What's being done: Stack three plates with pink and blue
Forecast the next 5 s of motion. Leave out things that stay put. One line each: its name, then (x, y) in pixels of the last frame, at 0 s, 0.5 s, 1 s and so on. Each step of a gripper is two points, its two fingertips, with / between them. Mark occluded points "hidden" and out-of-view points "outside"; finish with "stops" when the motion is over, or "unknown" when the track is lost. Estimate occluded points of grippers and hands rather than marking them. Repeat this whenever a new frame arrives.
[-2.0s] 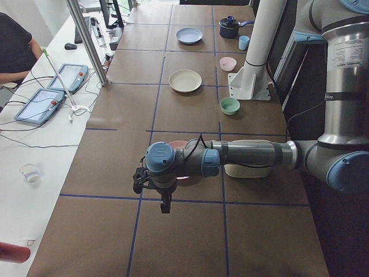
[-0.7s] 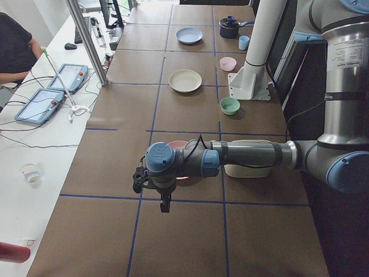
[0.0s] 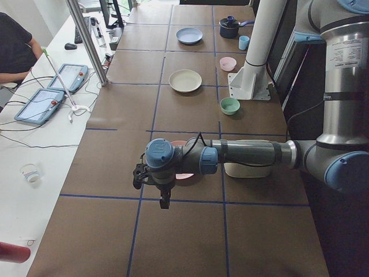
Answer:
pink plate: (179, 160) (179, 160) (179, 160) (179, 160) (179, 160) (179, 160) (179, 159) (178, 157) (177, 156) (170, 147) (156, 123)
robot's left gripper: (168, 204)/(170, 183) (165, 193)/(167, 173) (167, 183)/(168, 165) (173, 184)/(173, 166) (177, 186)/(177, 169) (180, 187)/(179, 172) (180, 186)/(180, 174) (180, 181)/(180, 180) (180, 175)/(180, 174) (168, 159)/(168, 158) (157, 133)/(157, 132)

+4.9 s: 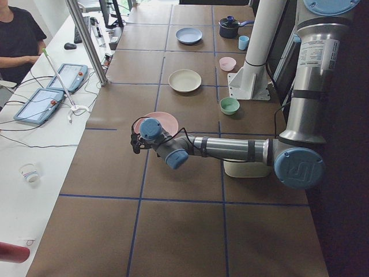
pink plate: (156, 128) (156, 104) (164, 92) (174, 82) (181, 76) (184, 79) stops
robot's left gripper: (158, 138)/(158, 137) (162, 116)/(162, 115) (173, 96)/(173, 96) (183, 87)/(183, 86) (189, 86)/(189, 86) (192, 86)/(192, 86) (194, 88)/(192, 83) (196, 87)/(191, 76) (195, 84)/(190, 72) (195, 87)/(191, 75) (197, 87)/(193, 75)
robot's right gripper: (183, 3)/outside (182, 4)/(182, 0) (178, 7)/(180, 3) (178, 8)/(180, 5) (178, 8)/(180, 5) (178, 8)/(180, 5) (178, 8)/(180, 5) (181, 11)/(182, 8) (185, 18)/(186, 14) (187, 25)/(188, 22) (189, 28)/(190, 24)

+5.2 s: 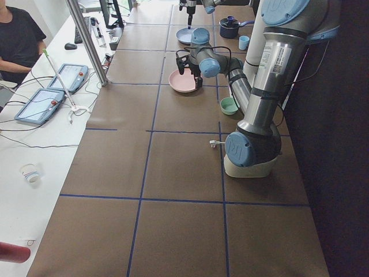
blue plate: (189, 35) (189, 35) (189, 35) (187, 34) (180, 36) (173, 42) (171, 50) (178, 61) (184, 73) (185, 76) (185, 78)
robot's left gripper: (197, 88)/(193, 75) (197, 89)/(193, 76) (198, 89)/(193, 76) (198, 92)/(193, 79) (192, 110)/(189, 97) (177, 135)/(179, 121) (165, 166)/(169, 149) (164, 175)/(168, 157) stops
robot's right gripper: (189, 29)/(190, 25) (190, 30)/(190, 27) (190, 31)/(190, 30) (189, 28)/(189, 28) (180, 24)/(181, 24) (173, 30)/(173, 30) (175, 47)/(175, 47) (184, 61)/(184, 61) (187, 65)/(187, 64) (187, 66)/(188, 64) (179, 56)/(181, 52)

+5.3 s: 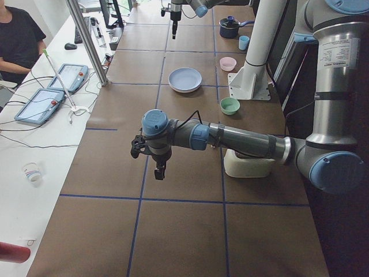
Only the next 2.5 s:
robot's left gripper: (163, 177)/(167, 158) (164, 190)/(168, 170) (168, 205)/(172, 184) (172, 209)/(175, 187) stops
robot's right gripper: (174, 42)/(175, 37) (175, 19)/(173, 13) (184, 9)/(182, 4) (187, 6)/(186, 2) (189, 3)/outside (188, 2)/outside

